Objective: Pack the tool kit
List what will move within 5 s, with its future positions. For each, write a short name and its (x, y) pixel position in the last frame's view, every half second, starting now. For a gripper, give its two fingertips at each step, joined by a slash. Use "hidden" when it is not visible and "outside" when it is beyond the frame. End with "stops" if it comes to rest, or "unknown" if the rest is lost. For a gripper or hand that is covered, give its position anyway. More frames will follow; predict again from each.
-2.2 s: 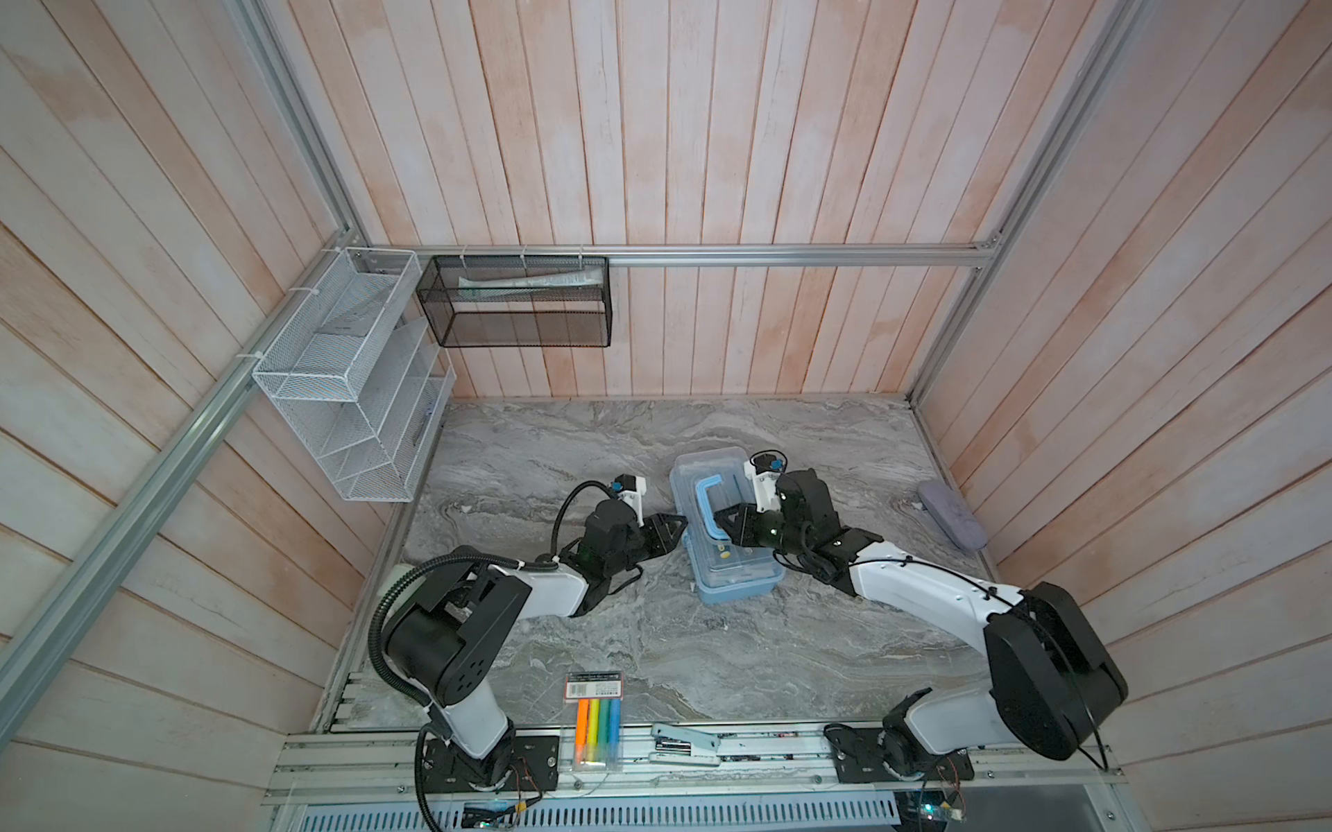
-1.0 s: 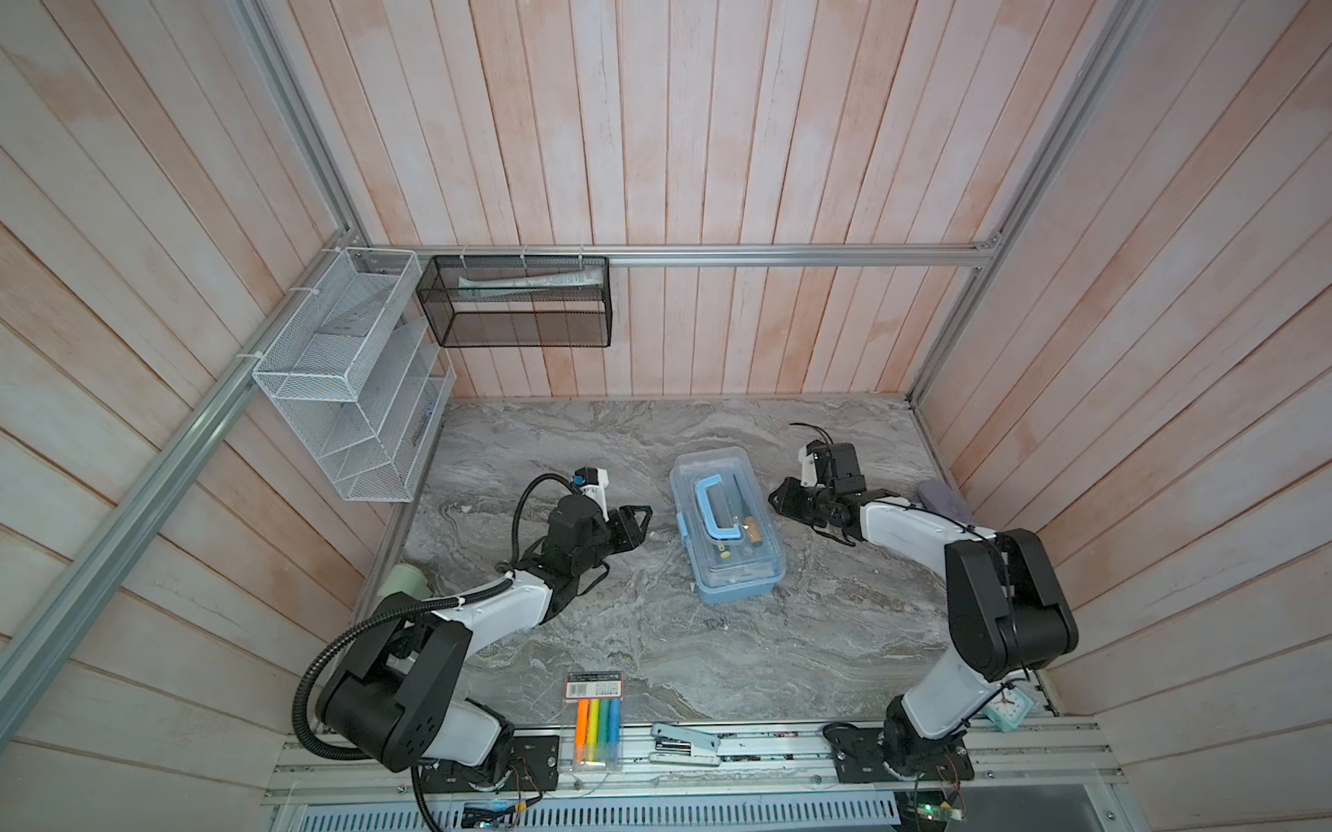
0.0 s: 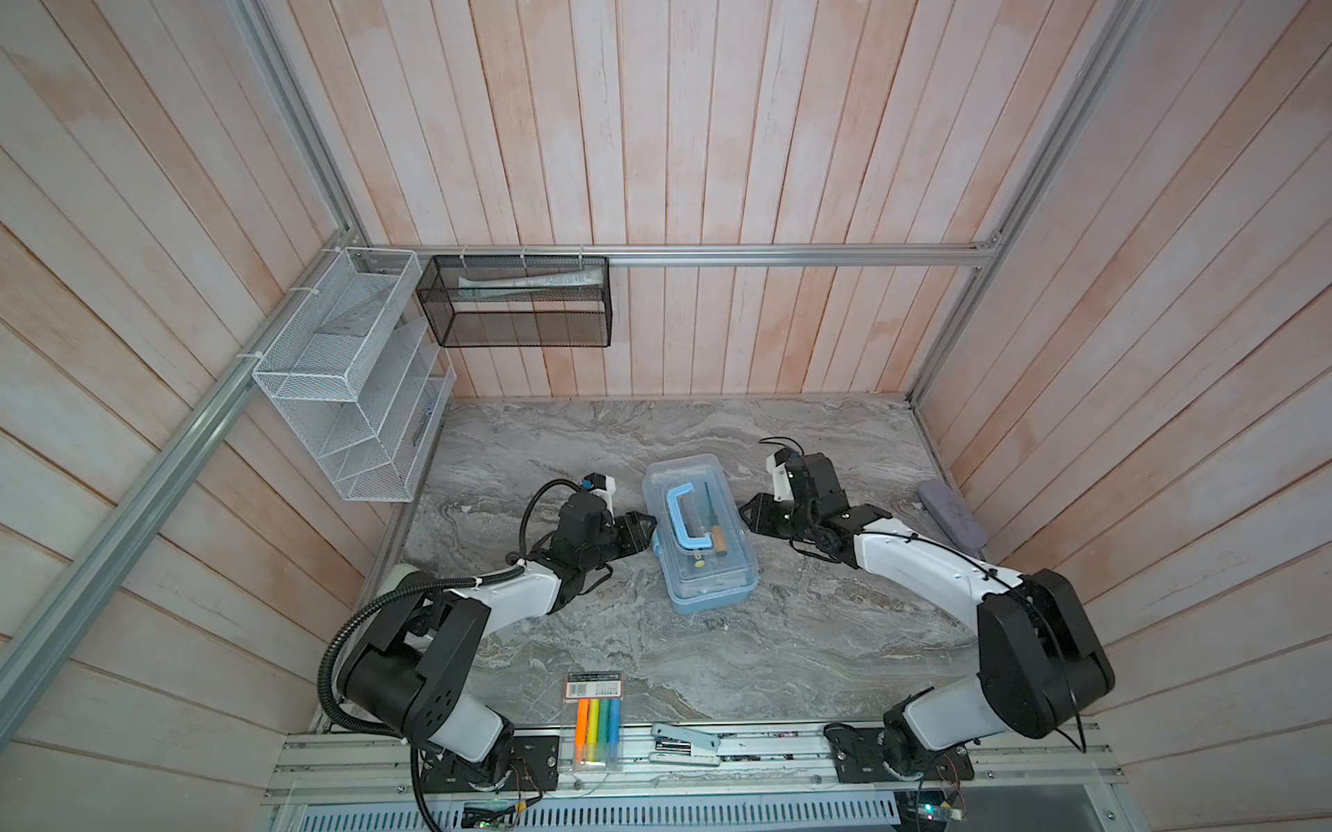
robot's left gripper: (635, 528)/(655, 521) (630, 526)/(651, 519) (633, 535)/(650, 530) (630, 536)/(644, 531) (637, 531)/(646, 528) (637, 534)/(645, 531) (637, 539)/(641, 537) (633, 545)/(636, 544) (628, 543)/(631, 542) (636, 529)/(647, 525) (641, 526)/(649, 523)

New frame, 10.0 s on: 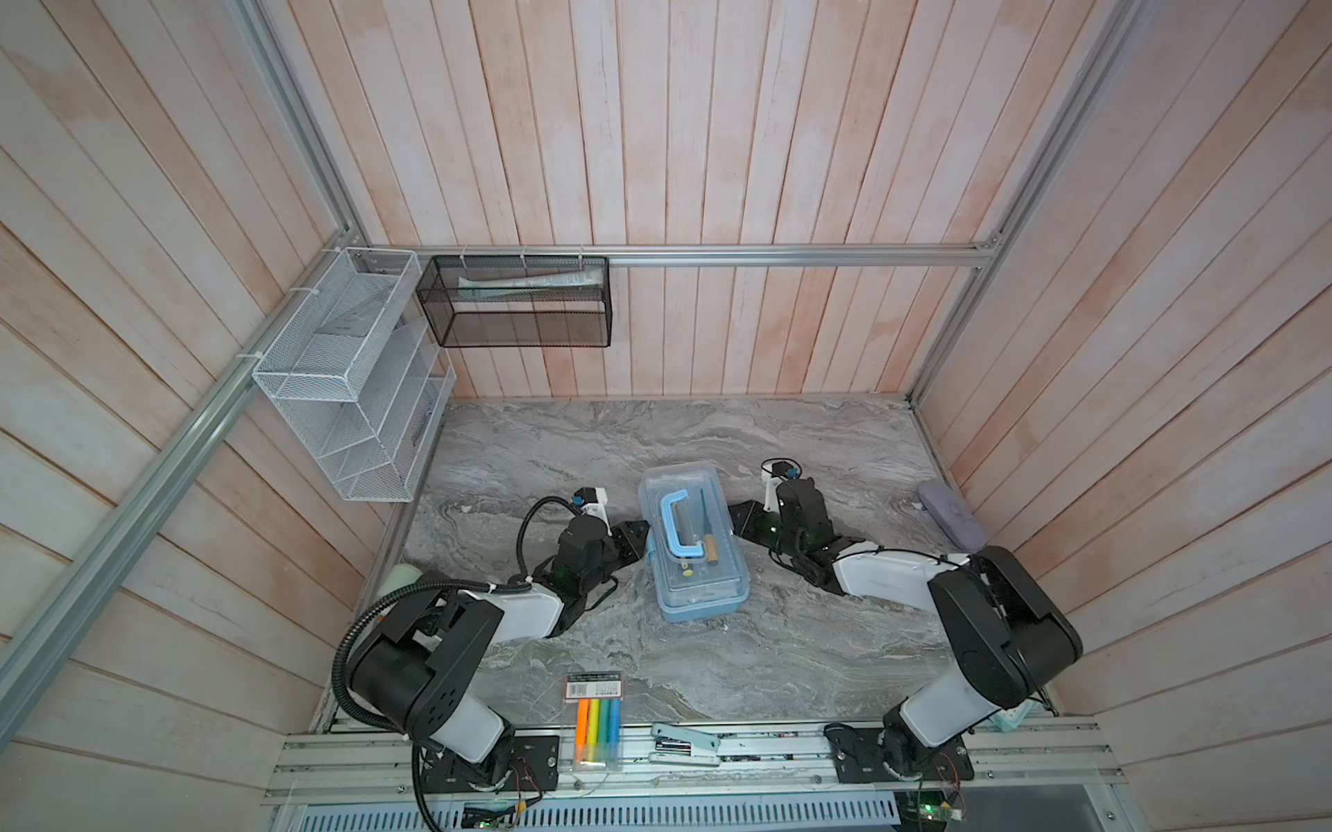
robot's left gripper: (643, 531)/(650, 527) (637, 529)/(644, 523) (630, 531)/(637, 522) (632, 530)/(638, 521) (628, 519)/(638, 508) (615, 521)/(641, 502) (574, 496)/(617, 477) (518, 537)/(571, 529) (447, 536)/(498, 515) (474, 514)/(524, 503) (479, 509)/(529, 501)
robot's right gripper: (723, 513)/(727, 515) (718, 515)/(722, 518) (713, 523)/(716, 526) (715, 525)/(716, 528) (714, 511)/(716, 514) (724, 524)/(735, 532) (751, 501)/(784, 513) (801, 509)/(850, 519) (806, 497)/(860, 502) (877, 503)/(930, 521) (864, 505)/(915, 518)

